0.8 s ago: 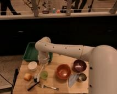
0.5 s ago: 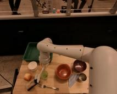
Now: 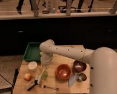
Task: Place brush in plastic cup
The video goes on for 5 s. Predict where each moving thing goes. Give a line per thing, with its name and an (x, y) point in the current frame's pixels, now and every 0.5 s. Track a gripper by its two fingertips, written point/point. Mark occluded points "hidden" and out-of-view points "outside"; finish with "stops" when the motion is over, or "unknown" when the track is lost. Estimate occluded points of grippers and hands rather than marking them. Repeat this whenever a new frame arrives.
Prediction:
white dish brush with black bristles: (40, 76) (41, 76) (43, 78) (44, 79) (45, 78) stops
robot's right gripper: (44, 72)/(44, 72) (47, 74)/(42, 71) (50, 75)/(40, 69) (51, 75)/(40, 69) (51, 75)/(40, 69) stops

